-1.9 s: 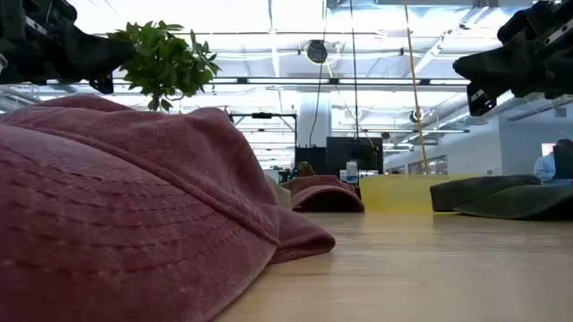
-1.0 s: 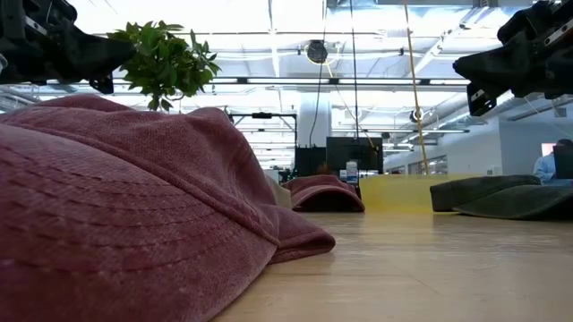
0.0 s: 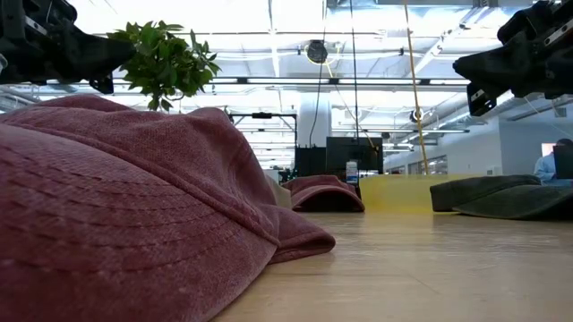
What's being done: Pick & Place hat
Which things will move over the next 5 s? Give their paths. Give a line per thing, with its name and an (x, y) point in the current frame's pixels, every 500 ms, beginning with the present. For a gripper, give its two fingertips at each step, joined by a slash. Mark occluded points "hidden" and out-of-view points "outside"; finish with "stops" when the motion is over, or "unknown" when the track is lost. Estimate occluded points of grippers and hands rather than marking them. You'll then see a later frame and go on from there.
left gripper: (137, 50)/(133, 46) (137, 50)/(133, 46) (137, 50)/(133, 46) (137, 50)/(133, 46) (137, 50)/(133, 46) (137, 48)/(133, 44) (136, 38)/(132, 33) (134, 28)/(131, 22) (149, 29)/(146, 23) (164, 31)/(161, 25) (177, 29)/(174, 22)
right gripper: (453, 67)/(456, 63) (453, 67)/(456, 63) (453, 67)/(456, 63) (453, 56)/(456, 51) (452, 45)/(456, 40) (449, 38)/(453, 33) (435, 45)/(438, 40) (421, 53)/(424, 47) (409, 66)/(412, 60) (397, 79)/(400, 73) (406, 91)/(409, 87)

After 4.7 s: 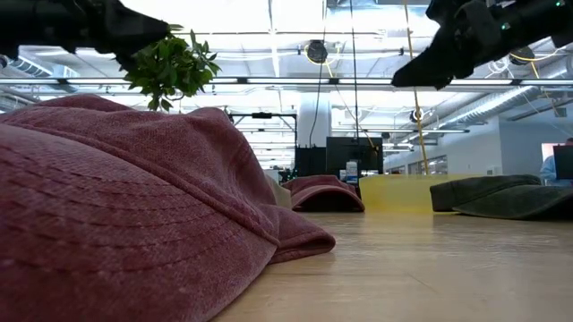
dark green baseball cap: (505, 197) (505, 197) (505, 197) (505, 197) (505, 197) (505, 196) (504, 196) (500, 195) (482, 185) (457, 167) (338, 143)
left gripper: (170, 31)/(167, 25) (182, 27)/(179, 21) (191, 23)/(188, 17) (191, 23)/(188, 17) (190, 26)/(187, 20) (190, 29)/(187, 21) (190, 29)/(187, 21) (190, 29)/(187, 21) (195, 21)/(192, 14) (203, 9)/(201, 3) (221, 15)/(217, 9)
right gripper: (392, 84)/(395, 79) (416, 96)/(419, 93) (440, 108)/(445, 106) (502, 147)/(520, 150) (550, 176)/(568, 182) (563, 184)/(571, 191) (561, 190)/(571, 199) (557, 189)/(567, 194) (525, 161)/(533, 163) (475, 118)/(481, 120) (377, 88)/(383, 89)

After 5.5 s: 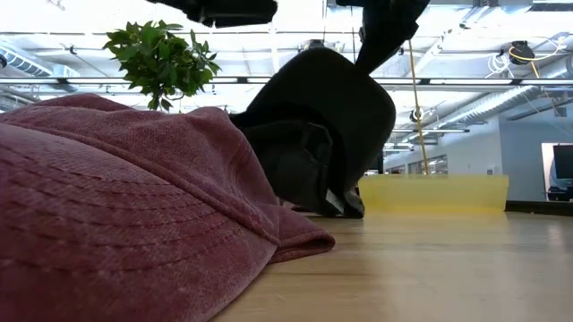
dark green baseball cap: (315, 134) (315, 135) (314, 135) (313, 136) (307, 118) (213, 53) (99, 21) (31, 9) hidden hidden hidden
left gripper: (271, 18)/(277, 6) (283, 32)/(285, 21) (295, 45)/(294, 37) (306, 59)/(303, 52) (303, 36)/(300, 28) outside outside outside outside outside outside
right gripper: (356, 74)/(362, 76) (355, 74)/(360, 76) (353, 74)/(358, 76) (351, 74)/(356, 76) (363, 36)/(371, 33) (402, 16)/(426, 15) (409, 35)/(424, 37) (406, 51)/(412, 54) (405, 52)/(410, 56) (407, 72)/(411, 75) (402, 72)/(406, 76)

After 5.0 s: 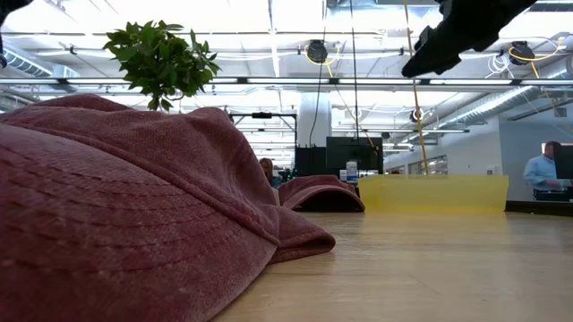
right gripper: (402, 72)/(406, 76) (396, 68)/(401, 72) (396, 67)/(401, 72) (396, 67)/(401, 72) (396, 67)/(401, 72) (395, 67)/(401, 72) (395, 67)/(400, 72) (395, 67)/(400, 72) (395, 67)/(400, 72) (397, 73)/(402, 77) (400, 87)/(405, 91)

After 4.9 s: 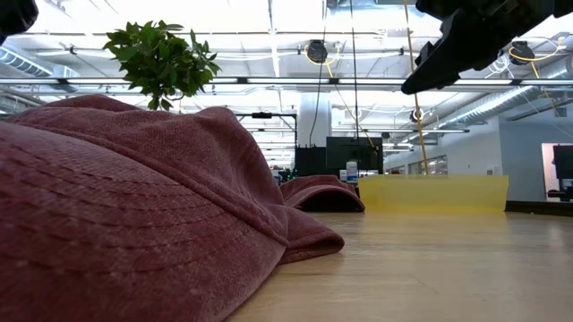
right gripper: (401, 89)/(406, 93) (395, 80)/(400, 85) (395, 80)/(400, 85) (395, 80)/(400, 85) (395, 80)/(400, 85) (392, 81)/(397, 86) (389, 82)/(394, 87) stops

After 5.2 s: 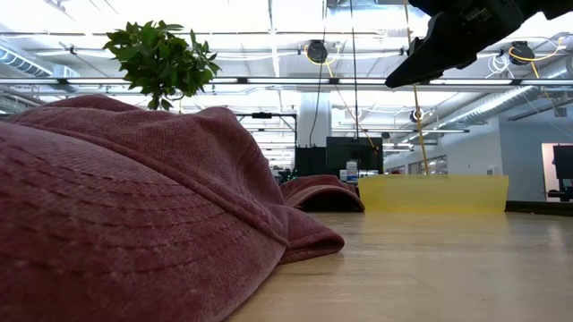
maroon baseball cap: (156, 209) (156, 209) (156, 209) (156, 209) (156, 209) (169, 211) (190, 215) (192, 214) stops
right gripper: (386, 83)/(390, 88) (386, 83)/(390, 88) (386, 83)/(390, 88) (386, 83)/(390, 88) (386, 83)/(390, 88) (386, 83)/(390, 88) (387, 90)/(392, 94) (387, 96)/(393, 100) (384, 91)/(389, 95) stops

